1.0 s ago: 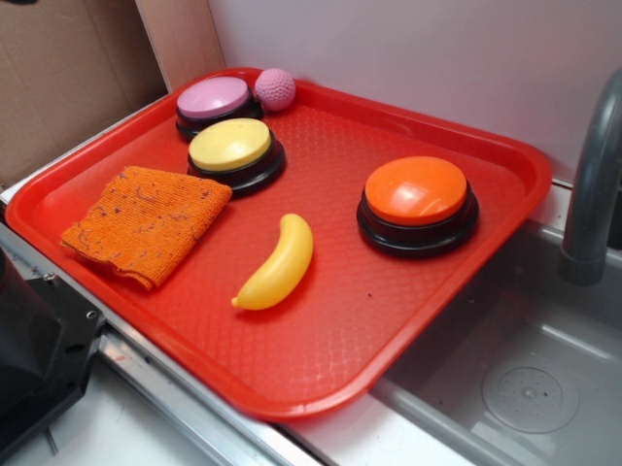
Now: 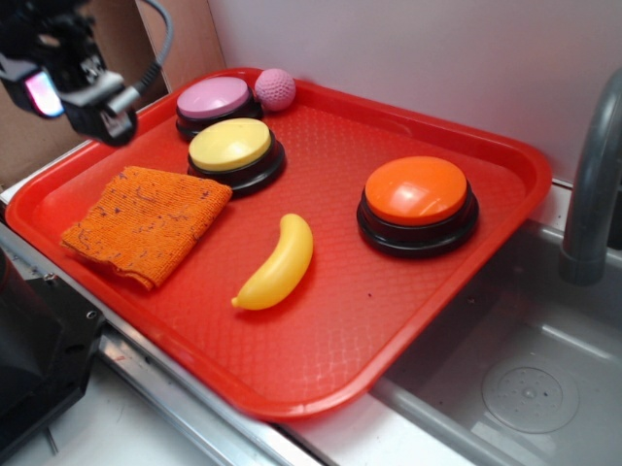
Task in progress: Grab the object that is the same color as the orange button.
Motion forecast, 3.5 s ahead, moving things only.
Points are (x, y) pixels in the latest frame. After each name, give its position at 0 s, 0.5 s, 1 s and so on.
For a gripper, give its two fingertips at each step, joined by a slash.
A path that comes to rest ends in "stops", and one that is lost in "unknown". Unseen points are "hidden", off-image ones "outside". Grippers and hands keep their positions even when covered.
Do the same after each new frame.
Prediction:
orange cloth: (147, 222) (147, 222) (147, 225) (149, 225) (147, 224) (141, 224) (135, 209) (145, 149)
robot's right gripper: (59, 114)/(114, 132) (99, 204)/(156, 227) (119, 236)/(174, 259) (135, 248)/(174, 262) (136, 248)/(165, 258) (132, 250)/(149, 256) (125, 241)/(141, 246) (135, 167)/(153, 170)

